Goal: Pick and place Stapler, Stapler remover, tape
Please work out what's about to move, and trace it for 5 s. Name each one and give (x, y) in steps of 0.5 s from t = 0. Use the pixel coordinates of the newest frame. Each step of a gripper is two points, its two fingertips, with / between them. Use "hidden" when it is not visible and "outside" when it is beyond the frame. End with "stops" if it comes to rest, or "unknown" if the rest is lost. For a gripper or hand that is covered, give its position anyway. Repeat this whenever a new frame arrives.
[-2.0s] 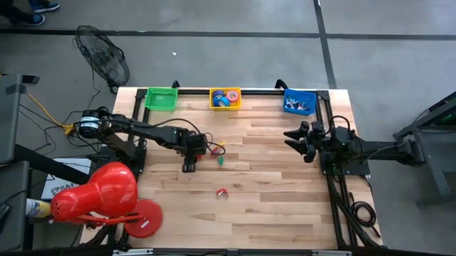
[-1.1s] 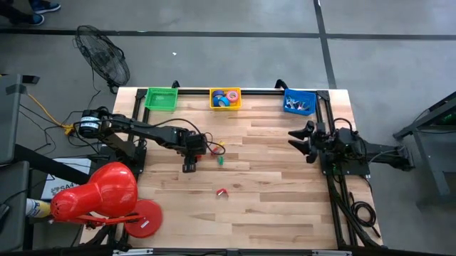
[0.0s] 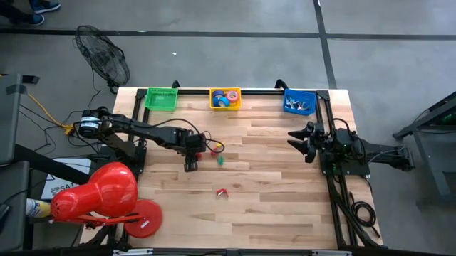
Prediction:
small red staple remover: (198, 156) (198, 156) (198, 156) hidden hidden hidden hidden hidden hidden hidden (159, 105)
robot's left gripper: (197, 152)/(197, 158) (196, 153)/(197, 159) (198, 154)/(199, 156) (196, 129)/(198, 131) (175, 104)/(178, 105) (163, 99)/(167, 101) (165, 99)/(169, 102) (187, 106)/(189, 110) (205, 135)/(204, 140) (216, 163)/(213, 167) (225, 161)/(224, 172)

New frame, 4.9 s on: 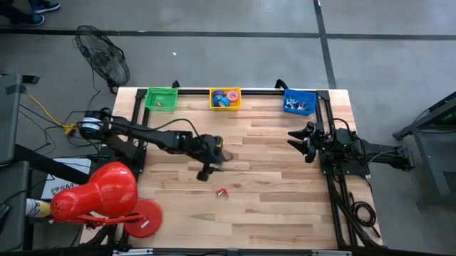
robot's left gripper: (226, 162)/(223, 171) (221, 167)/(224, 177) (217, 177)/(224, 184) (221, 180)/(229, 187) (223, 182)/(232, 190) (218, 185)/(226, 193) (211, 189)/(218, 198) (211, 187)/(216, 197) (213, 185)/(214, 197) stops

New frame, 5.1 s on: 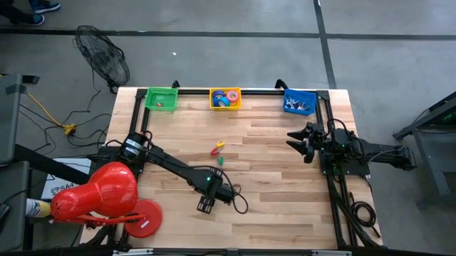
robot's left gripper: (215, 186)/(211, 197) (215, 186)/(212, 197) (214, 190)/(213, 193) (213, 191)/(213, 192) (216, 190)/(216, 191) (216, 179)/(216, 180) (212, 173)/(212, 174) (206, 166)/(206, 168) (208, 157)/(208, 158) (208, 156)/(208, 157) (210, 160)/(209, 161)
robot's right gripper: (286, 142)/(287, 135) (286, 142)/(287, 135) (286, 142)/(287, 135) (286, 142)/(287, 135) (286, 142)/(287, 135) (286, 142)/(287, 135) (287, 141)/(287, 135) (286, 139)/(286, 136) (290, 134)/(294, 131) (313, 156)/(323, 154) (314, 187)/(325, 185)

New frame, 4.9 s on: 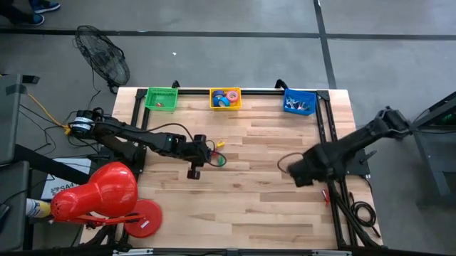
red mini stapler: (325, 196) (325, 196) (325, 196) (325, 196) (324, 197) (321, 197) (321, 197) (320, 197) (319, 198) (306, 200) (282, 192)
robot's left gripper: (210, 159)/(209, 161) (210, 162)/(210, 163) (210, 163)/(210, 164) (210, 163)/(210, 164) (210, 163)/(210, 164) (210, 163)/(210, 165) (210, 163)/(210, 165) (210, 164)/(210, 165) (210, 163)/(210, 165) (210, 165)/(210, 166) (215, 168)/(214, 170)
robot's right gripper: (316, 183)/(326, 180) (319, 196)/(329, 196) (320, 195)/(330, 195) (316, 194)/(326, 193) (315, 195)/(324, 193) (306, 197)/(315, 195) (308, 199)/(315, 194) (317, 199)/(323, 192) (317, 198)/(319, 195) (306, 198)/(307, 197) (275, 191)/(276, 190)

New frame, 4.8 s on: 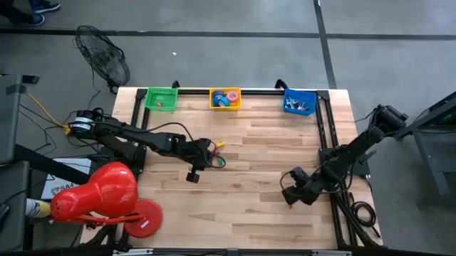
red mini stapler: (289, 201) (270, 178) (250, 155) (245, 146) (242, 142) (237, 142) (237, 140) (237, 140) (237, 140) (236, 139) (234, 123)
robot's left gripper: (212, 166)/(212, 167) (220, 171)/(219, 172) (231, 158)/(231, 159) (236, 145)/(235, 155) (236, 140)/(237, 151) (237, 139)/(237, 150) (237, 141)/(237, 148) (237, 144)/(237, 144) (237, 144)/(237, 144) (237, 142)/(237, 142) (235, 124)/(235, 124)
robot's right gripper: (288, 197)/(290, 196) (260, 169)/(261, 169) (247, 150)/(247, 149) (246, 141)/(246, 140) (240, 138)/(240, 136) (237, 139)/(237, 136) (236, 137)/(236, 135) (236, 138)/(236, 135) (236, 139)/(236, 135) (236, 142)/(236, 133) (252, 137)/(253, 127)

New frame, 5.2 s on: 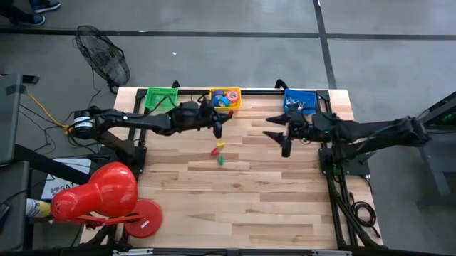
red mini stapler: (232, 114) (212, 92) hidden hidden hidden hidden hidden hidden (167, 100) stops
robot's left gripper: (232, 115)/(232, 115) (213, 95)/(213, 95) (185, 90)/(185, 90) (169, 96)/(169, 96) (165, 98)/(165, 98) (163, 100)/(167, 97) (173, 97)/(178, 96) (187, 103)/(191, 105) (200, 117)/(202, 122) (207, 132)/(207, 137) (212, 145)/(210, 156)
robot's right gripper: (262, 132)/(264, 121) (277, 118)/(282, 109) (286, 104)/(295, 97) (286, 100)/(295, 93) (286, 100)/(295, 93) (285, 101)/(294, 94) (284, 103)/(292, 95) (282, 106)/(289, 98) (279, 112)/(285, 103) (279, 115)/(284, 106) (278, 116)/(284, 107)

